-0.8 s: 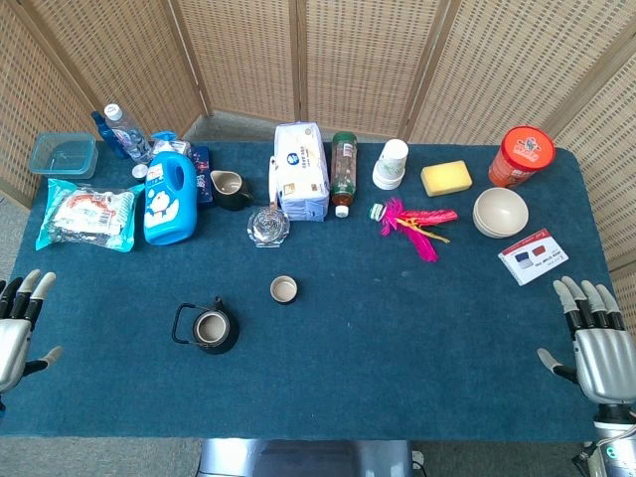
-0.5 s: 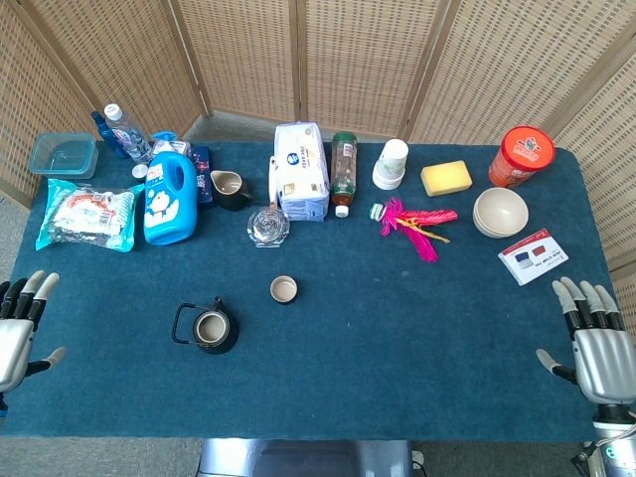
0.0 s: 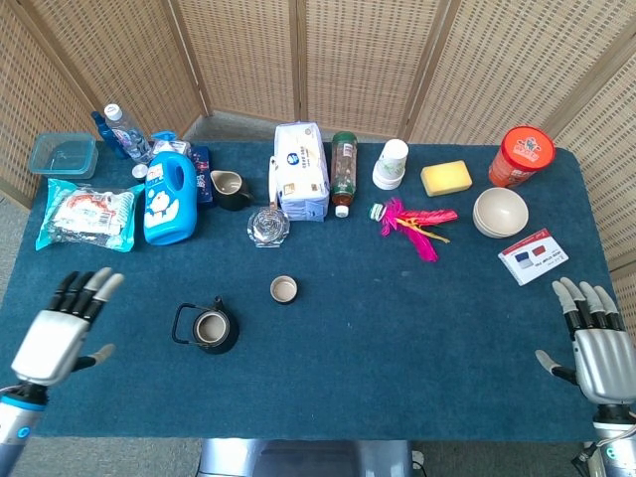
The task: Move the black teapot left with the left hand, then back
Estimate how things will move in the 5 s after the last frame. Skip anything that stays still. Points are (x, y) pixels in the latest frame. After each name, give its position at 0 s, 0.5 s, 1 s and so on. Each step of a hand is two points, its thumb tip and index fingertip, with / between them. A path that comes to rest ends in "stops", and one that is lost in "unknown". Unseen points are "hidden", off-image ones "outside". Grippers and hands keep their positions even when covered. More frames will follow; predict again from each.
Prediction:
black teapot: (210, 327) (210, 327) (210, 327) (200, 318) (185, 305) (158, 284) (149, 277) (149, 277) (149, 277) (149, 277) (152, 286)
left robot hand: (112, 347)/(121, 277) (189, 359)/(224, 303) (235, 357)/(270, 308) (221, 339)/(250, 283) (200, 321)/(222, 260) (149, 303)/(158, 236) (120, 284)/(118, 213) (122, 278)/(123, 211) (130, 277)/(136, 221) (138, 277)/(144, 232) (144, 278)/(146, 244)
right robot hand: (538, 352)/(555, 282) (540, 353)/(558, 283) (540, 353)/(558, 283) (536, 355)/(554, 285) (532, 357)/(549, 286) (530, 358)/(547, 288) (528, 360)/(544, 289) (525, 361)/(539, 291) (523, 361)/(536, 291) stops

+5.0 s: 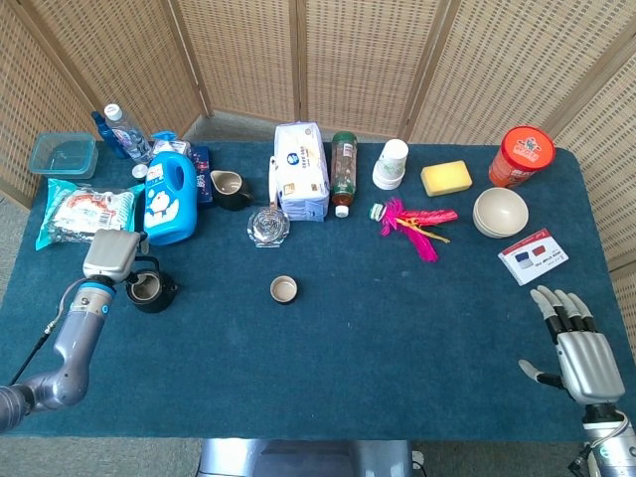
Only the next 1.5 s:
black teapot: (152, 286) (154, 284) (169, 284) (195, 284)
left robot hand: (144, 278)/(146, 244) (149, 282)/(157, 254) (161, 284)/(173, 258) (186, 283)/(199, 260)

